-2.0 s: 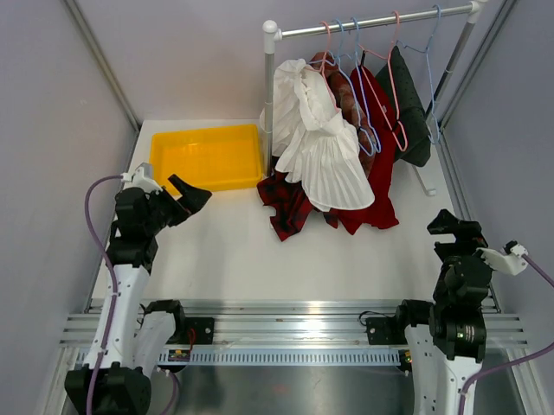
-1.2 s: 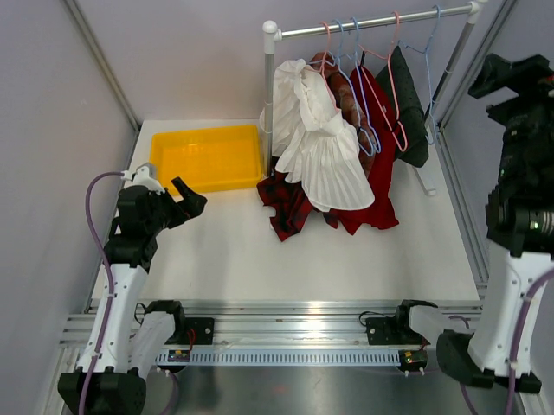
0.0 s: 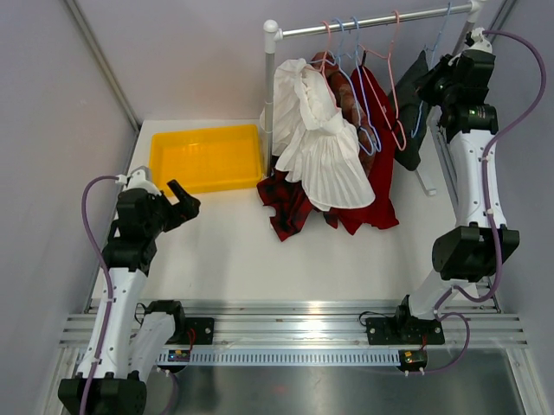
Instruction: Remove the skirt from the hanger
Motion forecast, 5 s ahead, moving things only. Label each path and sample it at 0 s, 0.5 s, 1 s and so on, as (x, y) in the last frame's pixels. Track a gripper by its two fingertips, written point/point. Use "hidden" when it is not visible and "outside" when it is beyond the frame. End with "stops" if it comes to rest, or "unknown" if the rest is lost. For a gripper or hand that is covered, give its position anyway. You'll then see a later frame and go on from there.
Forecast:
dark gray dotted skirt: (408, 110) (411, 139) (414, 169) (415, 197) (419, 199) (418, 203) (384, 241) (335, 303) (329, 303) (308, 249) (205, 153)
light blue hanger: (429, 71) (439, 103) (449, 135) (456, 166) (455, 169) (453, 170) (462, 135) (446, 81) (428, 58) (431, 72) (423, 74)
robot's left gripper: (171, 213)/(197, 201) (181, 139)/(216, 133) (318, 167)/(343, 196) (391, 230)/(408, 266) (396, 227)/(411, 253) (398, 249)/(398, 249) (327, 336)/(328, 336) (299, 353)/(299, 353) (289, 329)/(289, 329) (255, 198)/(255, 198) (203, 67)/(203, 67)
robot's right gripper: (416, 83)/(416, 83) (432, 81)/(432, 81) (455, 129)/(455, 129) (438, 172)/(438, 172) (435, 176)/(435, 176) (435, 177)/(435, 177) (446, 149)/(446, 149) (437, 74)/(437, 74) (416, 67)/(416, 67) (402, 84)/(430, 99) (407, 115)/(436, 131)

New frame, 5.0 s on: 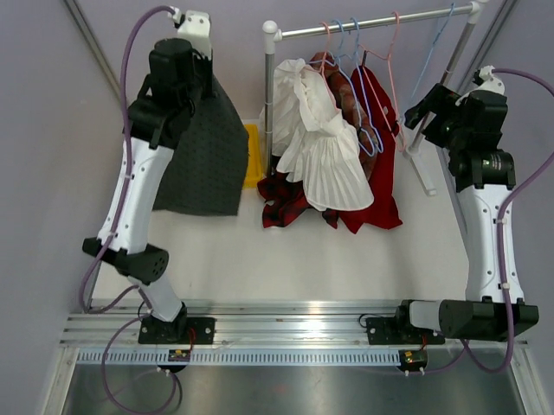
dark gray dotted skirt: (204, 154) (221, 129) (214, 153) (220, 154) stops
light blue hanger: (422, 74) (434, 72) (433, 69) (429, 69) (433, 69) (435, 69) (435, 68) (434, 67) (434, 67) (433, 68) (430, 67)
solid red skirt: (370, 163) (370, 163) (370, 163) (370, 163) (376, 160) (387, 150) (394, 168) (398, 198) (401, 203) (398, 210) (399, 220)
pink hanger: (384, 83) (384, 83) (384, 83) (384, 83) (390, 80) (406, 74) (422, 100) (434, 138) stops
robot's left gripper: (205, 73)/(205, 73) (194, 97)/(196, 98) (168, 157)/(200, 154) (161, 188)/(194, 181) (168, 197)/(201, 192) (261, 151)/(295, 170) (387, 224)/(408, 260) (412, 220)/(425, 237) (421, 224)/(421, 224) (417, 254)/(417, 254) (422, 279)/(422, 279)
robot's right gripper: (408, 114)/(437, 129) (401, 125)/(429, 140) (416, 96)/(447, 109) (385, 78)/(408, 91) (382, 87)/(382, 87) (396, 74)/(396, 74) (418, 106)/(418, 106) (421, 138)/(421, 138) (417, 139)/(417, 139) (415, 139)/(415, 139) (425, 150)/(425, 150)

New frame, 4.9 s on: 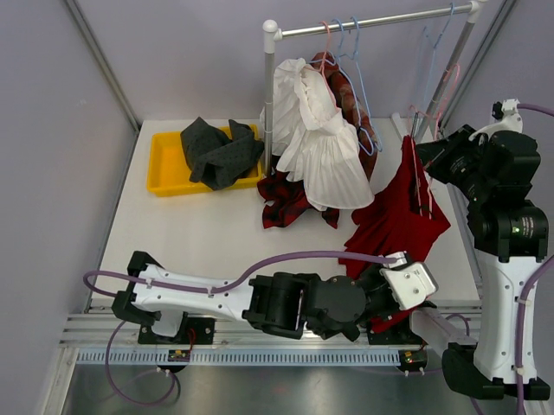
solid red skirt: (399, 227) (401, 201) (401, 183) (392, 219) (370, 248) (303, 211) (175, 157) (189, 100) (175, 144) (165, 169) (162, 166)
pink hanger: (429, 143) (435, 131) (445, 141) (454, 211) (434, 247) (418, 247) (423, 230) (443, 216) (445, 213) (447, 187) (441, 126)
robot's left gripper: (420, 273)/(420, 274) (416, 322)/(416, 322) (349, 251)/(376, 282) (344, 185)/(376, 209) (376, 203)/(377, 203) (272, 136)/(273, 137) (143, 98)/(145, 98) (143, 41)/(145, 40) (150, 104)/(180, 96) (170, 135)/(203, 129) (177, 209)/(209, 206)
robot's right gripper: (420, 147)/(420, 147) (424, 128)/(424, 128) (430, 142)/(430, 142) (439, 210)/(439, 210) (417, 271)/(417, 271) (403, 275)/(403, 275) (403, 245)/(403, 245) (427, 215)/(427, 215) (429, 216)/(429, 216) (438, 187)/(438, 187) (426, 130)/(426, 130)

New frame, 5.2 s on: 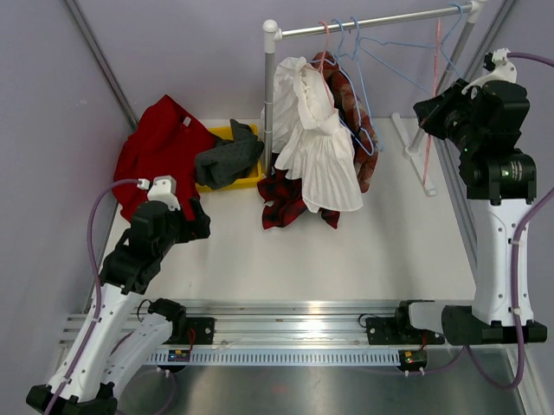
light blue hanger: (422, 61) (446, 67) (440, 67) (435, 69) (442, 67) (445, 67) (448, 65) (439, 60) (463, 72) (474, 90) (472, 87)
pink hanger: (433, 102) (397, 71) (394, 76) (395, 76) (394, 76) (395, 76) (401, 74) (396, 70) (409, 79) (421, 95) (419, 94)
red and beige plaid skirt: (350, 120) (350, 120) (350, 120) (350, 120) (350, 120) (350, 120) (352, 120) (357, 119) (371, 135) (382, 143) (380, 121)
light blue hanger: (357, 86) (357, 86) (357, 86) (357, 86) (357, 86) (358, 85) (361, 84) (370, 81) (390, 86) (399, 93) (404, 74)
light blue hanger: (343, 89) (343, 89) (343, 89) (343, 89) (343, 89) (343, 89) (343, 89) (343, 88) (348, 96) (356, 101) (356, 99)
white pleated skirt: (315, 137) (315, 137) (315, 137) (315, 137) (315, 137) (315, 137) (315, 137) (314, 137) (320, 141) (326, 144) (326, 143)
pink hanger: (325, 88) (325, 88) (325, 88) (325, 88) (325, 88) (325, 88) (324, 88) (324, 87) (330, 94) (337, 98) (337, 96)
white and metal clothes rack: (364, 99) (364, 99) (364, 99) (364, 99) (364, 99) (364, 99) (364, 99) (364, 99) (372, 107) (385, 120) (384, 119)
robot's left gripper: (177, 221)/(209, 218) (177, 220)/(209, 216) (179, 220)/(210, 217) (180, 220)/(212, 217) (182, 220)/(214, 219) (182, 220)/(214, 218) (182, 220)/(214, 218) (180, 219)/(213, 217) (231, 131)/(268, 143) (325, 154)/(351, 183) (337, 185)/(361, 215)
robot's right gripper: (418, 107)/(418, 107) (385, 75)/(385, 75) (383, 81)/(384, 82) (403, 56)/(431, 69) (371, 49)/(393, 59) (355, 75)/(374, 81) (357, 81)/(365, 84) (364, 78)/(364, 78) (387, 83)/(387, 83) (394, 94)/(394, 94) (400, 69)/(400, 69)

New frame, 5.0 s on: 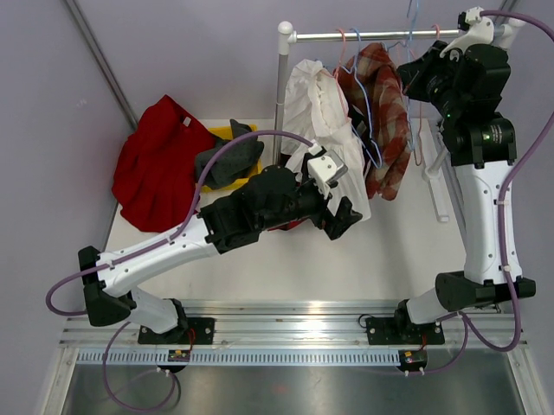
light blue hanger: (472, 86) (469, 86) (467, 86) (467, 86) (463, 81) (461, 80) (468, 80) (477, 67) (463, 69) (468, 70) (461, 71)
pink hanger: (419, 93) (417, 92) (417, 90) (417, 88) (415, 86) (416, 85) (416, 81) (411, 74) (412, 77) (418, 79) (418, 78)
red and beige plaid skirt: (380, 119) (399, 151) (411, 173) (413, 177) (404, 207) (381, 230) (345, 266) (323, 298) (321, 294) (306, 275) (224, 210)
light blue hanger: (404, 73) (429, 109) (445, 134) (447, 140) (436, 137) (427, 120) (403, 85) (401, 61) (385, 81) (384, 84) (385, 79)
red and black plaid skirt: (315, 176) (315, 176) (315, 176) (315, 176) (315, 176) (318, 172) (319, 171) (322, 169) stops
light blue hanger: (356, 99) (356, 99) (356, 99) (356, 99) (353, 100) (351, 99) (352, 98) (354, 88) stops
white and metal clothes rack: (384, 118) (384, 118) (384, 118) (384, 118) (384, 118) (384, 118) (384, 116) (383, 105) stops
robot's left gripper: (338, 185)/(362, 215) (371, 185)/(393, 219) (400, 212)/(419, 249) (416, 228)/(416, 228) (382, 292)/(382, 293) (345, 342)/(345, 342) (311, 370)/(311, 370) (292, 360)/(292, 360) (281, 340)/(281, 340) (253, 239)/(254, 239) (183, 116)/(184, 116)
robot's right gripper: (403, 69)/(403, 69) (439, 106)/(439, 106) (439, 127)/(439, 127) (444, 133)/(444, 133) (438, 135)/(438, 135) (422, 125)/(422, 125) (401, 76)/(401, 76) (394, 52)/(394, 52) (381, 77)/(381, 77) (392, 77)/(422, 88) (426, 108)/(462, 119)

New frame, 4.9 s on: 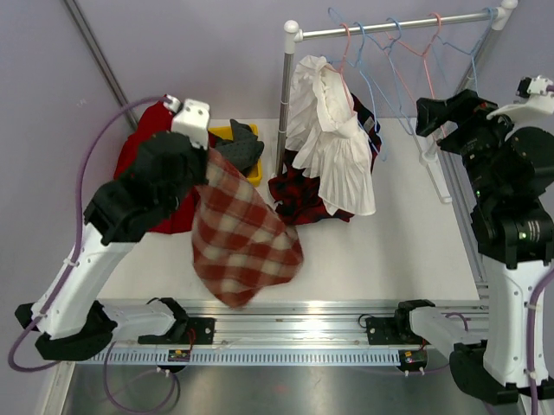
red and beige plaid skirt: (240, 235) (178, 135) (192, 159) stops
light blue hanger: (384, 80) (386, 78) (389, 81) (389, 84) (386, 85) (393, 81) (397, 81) (402, 85) (394, 84) stops
red and black plaid skirt: (324, 169) (324, 169) (324, 169) (324, 169) (324, 169) (325, 167) (347, 159) (368, 178) (374, 206) (382, 212) (388, 213)
light blue hanger: (357, 90) (357, 90) (357, 90) (357, 90) (358, 89) (360, 87) (376, 70) (398, 96) (414, 119) (420, 128) (419, 132)
white pleated skirt: (330, 138) (330, 138) (330, 138) (330, 138) (330, 138) (329, 136) (323, 137) (333, 134) (321, 132) (326, 124) (329, 133)
robot's left gripper: (201, 152)/(201, 152) (157, 59)/(157, 59) (188, 138)/(212, 132) (156, 137)/(189, 128) (173, 209)/(204, 204) (178, 209)/(208, 206) (185, 198)/(215, 198) (319, 178)/(349, 204) (384, 218)/(410, 250) (414, 227)/(415, 229) (416, 249)/(416, 250)
robot's right gripper: (422, 100)/(458, 112) (417, 123)/(452, 133) (387, 125)/(418, 124) (365, 88)/(393, 90) (358, 84)/(378, 88) (363, 85)/(363, 85) (377, 61)/(377, 61) (401, 90)/(401, 90) (417, 109)/(417, 109) (422, 119)/(422, 119) (420, 122)/(420, 122)

